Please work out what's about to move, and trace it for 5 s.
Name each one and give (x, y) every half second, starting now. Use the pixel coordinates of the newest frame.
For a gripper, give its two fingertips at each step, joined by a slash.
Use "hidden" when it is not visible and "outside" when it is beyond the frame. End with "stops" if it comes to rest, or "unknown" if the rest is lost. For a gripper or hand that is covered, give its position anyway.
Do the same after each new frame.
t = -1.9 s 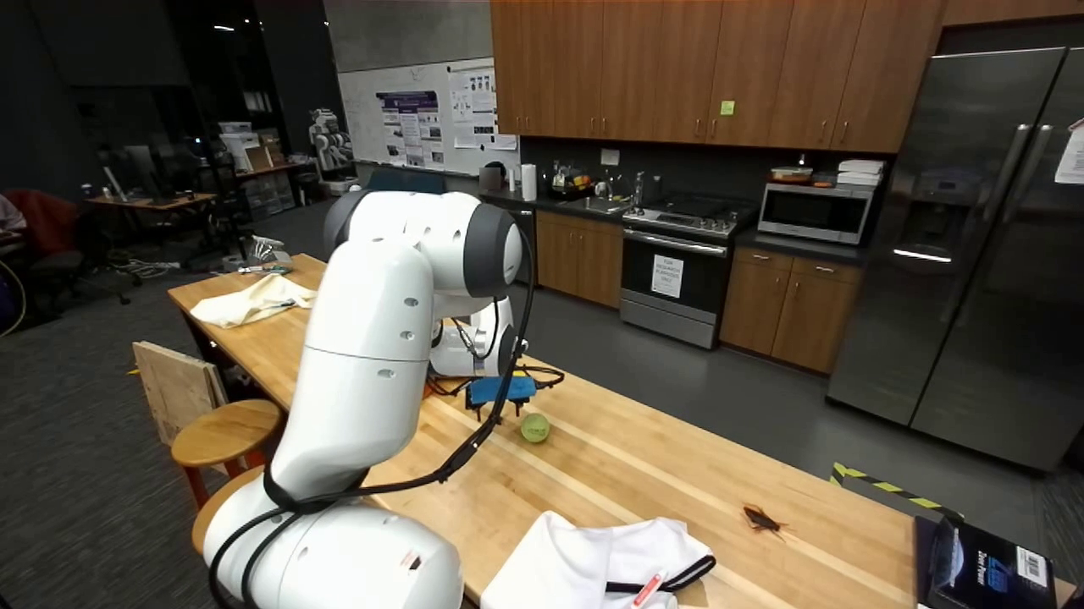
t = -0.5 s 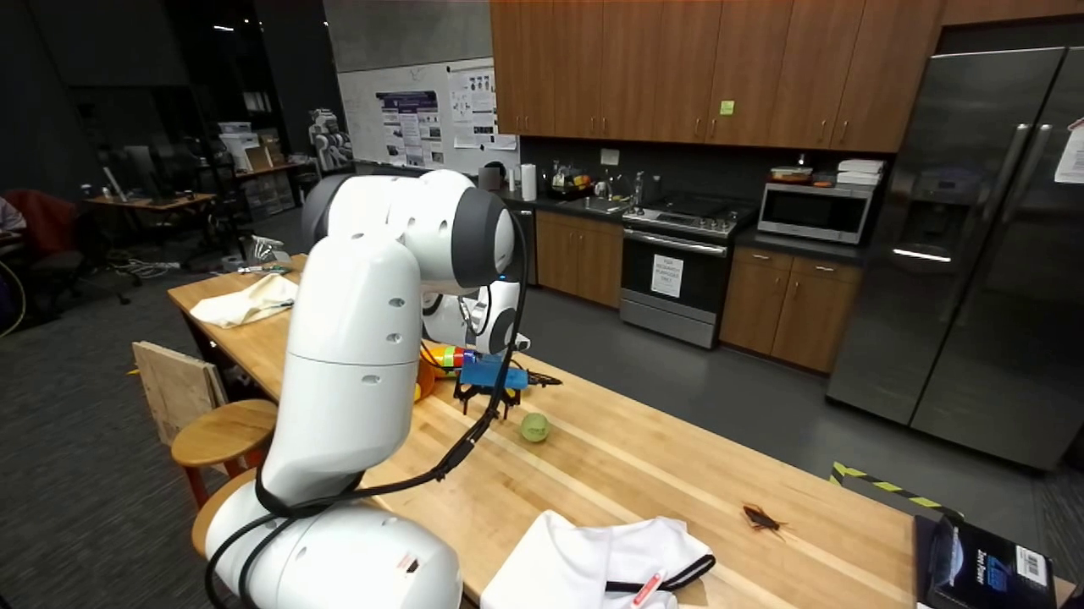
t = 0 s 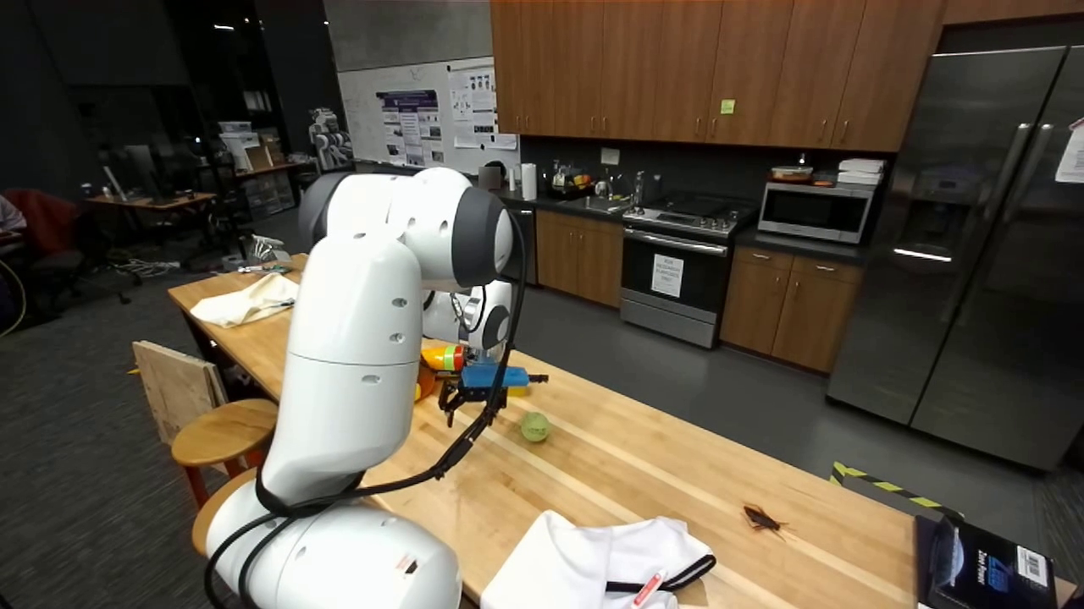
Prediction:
gripper: (487, 424)/(451, 426) (486, 427)/(454, 432) (489, 433)/(473, 438) (496, 421)/(496, 421) (514, 414)/(513, 414) (531, 414)/(531, 414) (534, 418)/(534, 418) (534, 423)/(533, 423) (540, 425)/(540, 425) (542, 395)/(542, 395) (518, 406)/(517, 406)

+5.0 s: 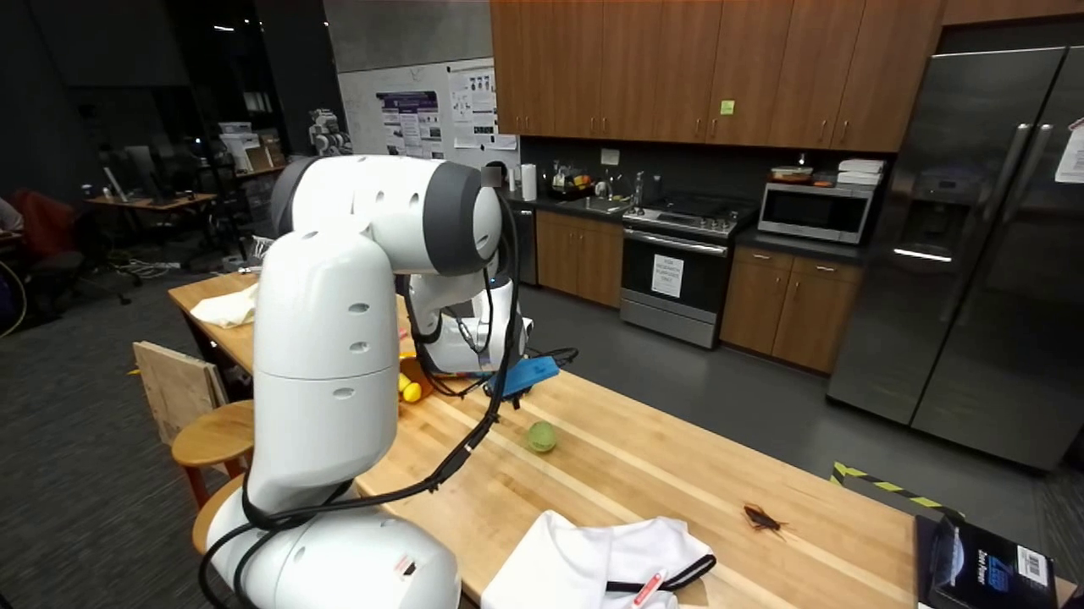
green tennis ball: (540, 436) (540, 436) (541, 436) (546, 440) (557, 449) (570, 460) (575, 466) (569, 462) (565, 467) (568, 495) (570, 518)
gripper: (518, 406)/(517, 406) (494, 419)/(493, 419) (504, 420)/(504, 420) (526, 428)/(526, 428) (544, 447)/(543, 447) (551, 468)/(550, 468) (545, 431)/(545, 432) (558, 424)/(557, 424) (560, 440)/(560, 440) (563, 482)/(563, 483) (551, 497)/(551, 497)

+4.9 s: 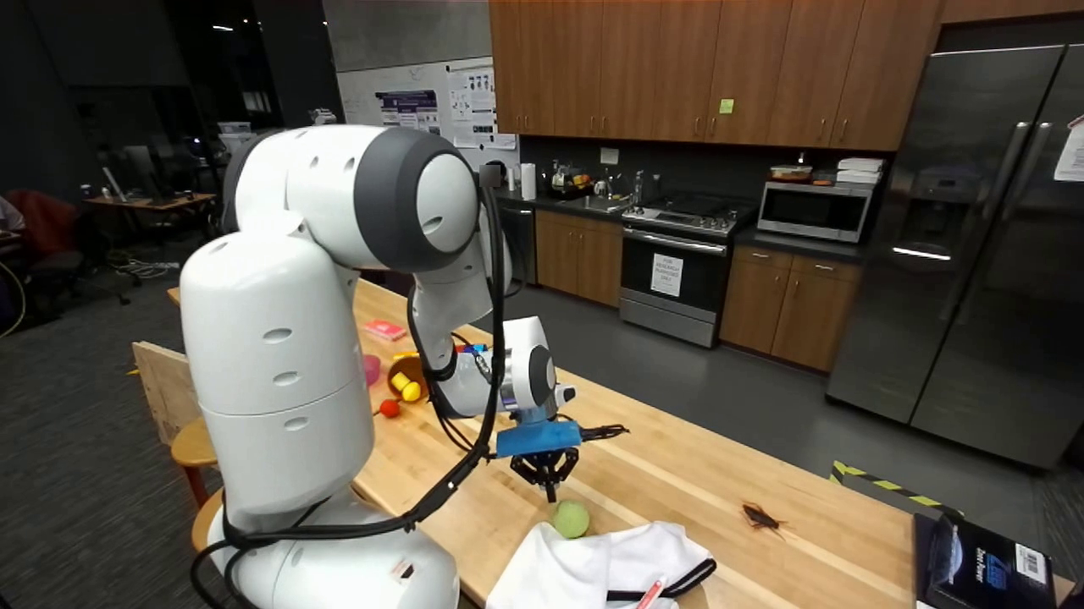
green tennis ball: (571, 519) (566, 508) (561, 497) (553, 501) (546, 503) stops
gripper: (554, 500)/(553, 500) (527, 481)/(526, 481) (507, 471)/(506, 471) (512, 460)/(502, 460) (513, 460)/(502, 460) (513, 460)/(502, 460) (513, 460)/(502, 460) (513, 460)/(502, 460) (513, 460)/(502, 460) (523, 460)/(497, 462) (551, 457)/(509, 467)

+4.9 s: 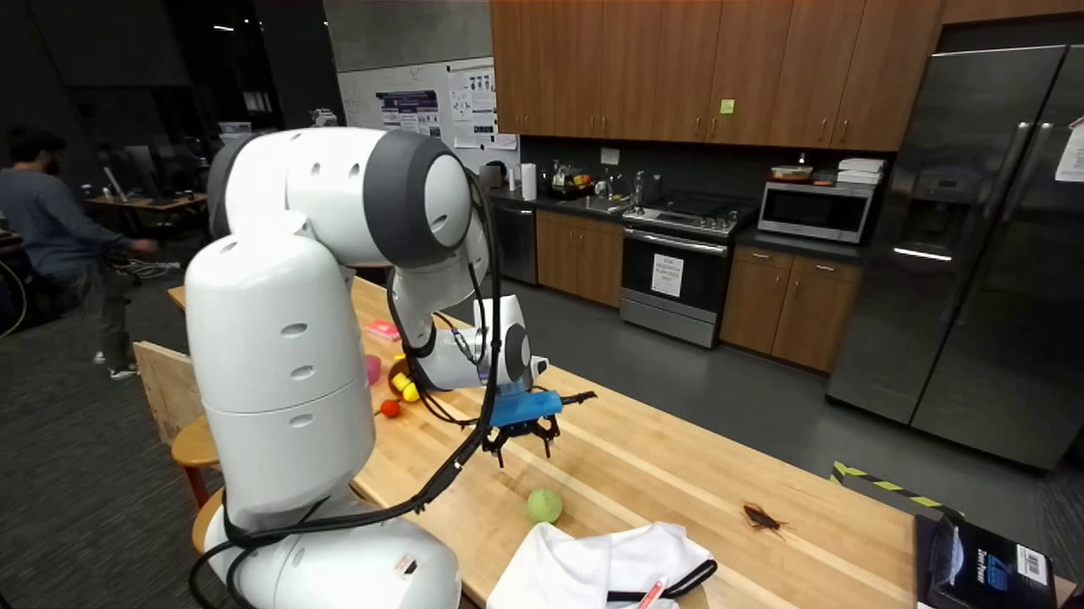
gripper: (547, 456)/(505, 465) (564, 465)/(519, 472) (564, 457)/(519, 461) (564, 456)/(519, 461) (567, 454)/(522, 460) (587, 454)/(542, 464) (586, 479)/(540, 482) (579, 498)/(533, 497) (576, 498)/(531, 500) (573, 497)/(529, 500) (565, 495)/(534, 498)

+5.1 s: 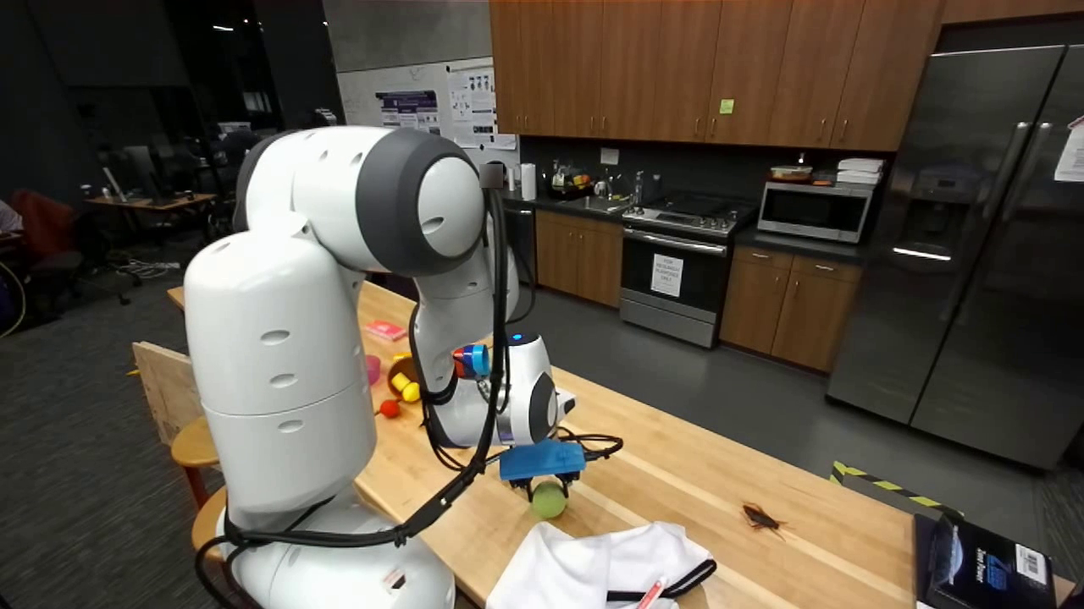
green tennis ball: (549, 501) (540, 496) (484, 480) (403, 460) (388, 413) (405, 387) (390, 352) (383, 340) (391, 322) (399, 304) (408, 294)
gripper: (565, 494)/(534, 498) (562, 492)/(531, 497) (512, 474)/(483, 483) (417, 452)/(389, 463) (400, 405)/(376, 415) (420, 378)/(398, 388) (402, 346)/(381, 353) (394, 339)/(375, 345) (402, 330)/(385, 335) (407, 304)/(394, 307) (414, 294)/(408, 294)

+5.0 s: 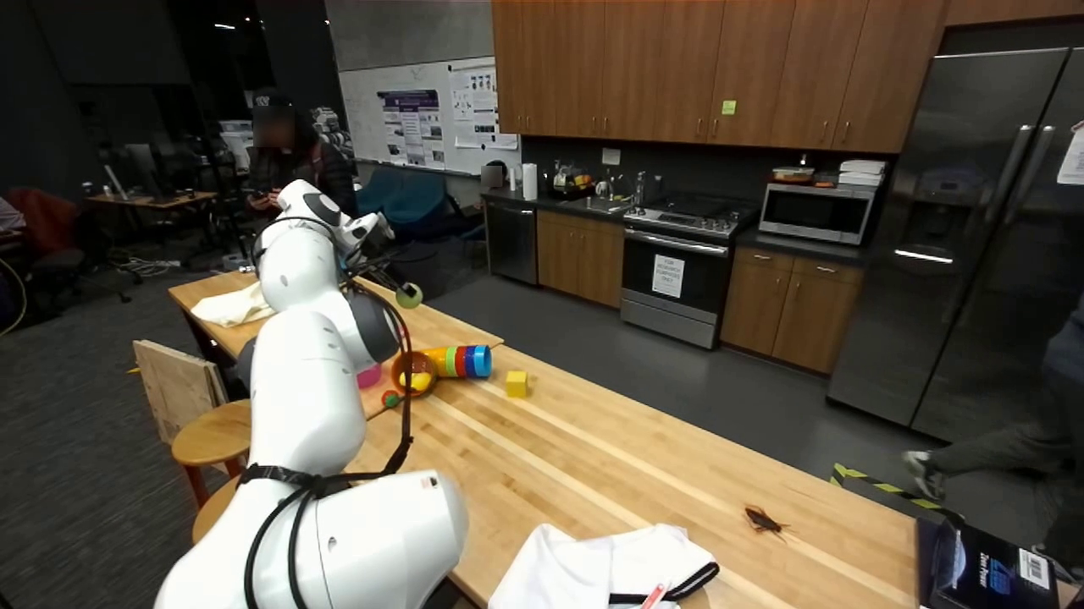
green tennis ball: (408, 294) (421, 335) (434, 328) (414, 315) hidden hidden hidden hidden hidden hidden hidden
orange bowl: (413, 376) (411, 377) (381, 392) (381, 392) (381, 392) hidden hidden hidden (381, 392) stops
gripper: (414, 294)/(408, 294) (425, 342)/(423, 333) (438, 330)/(435, 322) (424, 308)/(416, 302) (400, 316)/(386, 313) (389, 333)/(370, 332) (378, 347)/(357, 347) (380, 340)/(358, 341) (384, 329)/(363, 331) stops

